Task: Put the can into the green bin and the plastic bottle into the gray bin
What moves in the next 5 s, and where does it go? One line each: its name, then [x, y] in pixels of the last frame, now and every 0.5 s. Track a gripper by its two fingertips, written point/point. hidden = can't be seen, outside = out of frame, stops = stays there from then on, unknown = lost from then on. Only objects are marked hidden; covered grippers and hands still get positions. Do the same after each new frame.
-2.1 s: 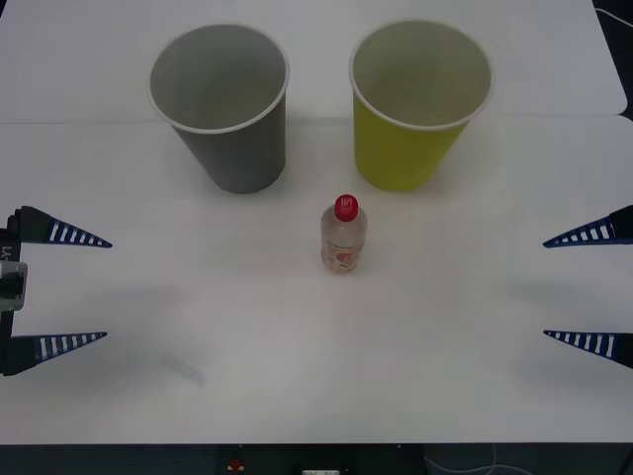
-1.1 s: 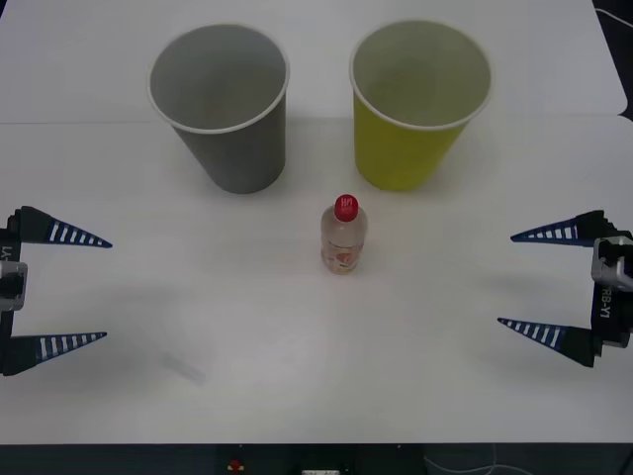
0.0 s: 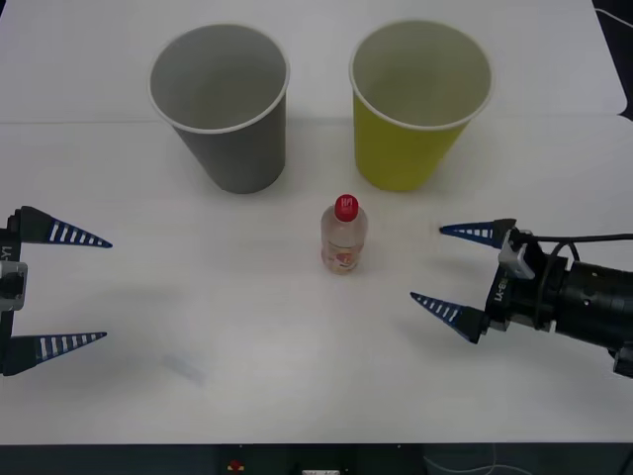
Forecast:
plastic bottle with red cap: [343, 237] [343, 237] [343, 237] [343, 237] [344, 237] [339, 238] [340, 238] [361, 241] [383, 232] [404, 216] [423, 199]
robot's right gripper: [412, 297]/[436, 237] [381, 282]/[410, 230] [350, 272]/[380, 223] [326, 268]/[356, 219] [317, 265]/[344, 221] [328, 246]/[333, 237] [329, 245]/[334, 237] [347, 254]/[351, 245] [368, 247]/[372, 238] [391, 233]/[396, 224] [416, 223]/[421, 214]

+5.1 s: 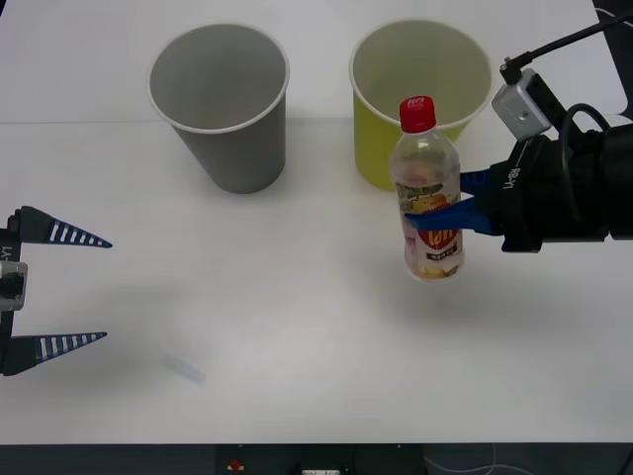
plastic bottle with red cap: [428, 195] [422, 134] [359, 87] [291, 43] [224, 29] [204, 41] [209, 63] [217, 87] [226, 111] stops
robot's right gripper: [416, 215]/[422, 206] [410, 159]/[416, 151] [364, 89]/[370, 82] [285, 53]/[293, 46] [206, 24]/[215, 17] [191, 44]/[199, 36] [170, 55]/[211, 20] [176, 44]/outside [271, 56]/[303, 0] [382, 145]/[400, 72] [452, 229]/[456, 148]

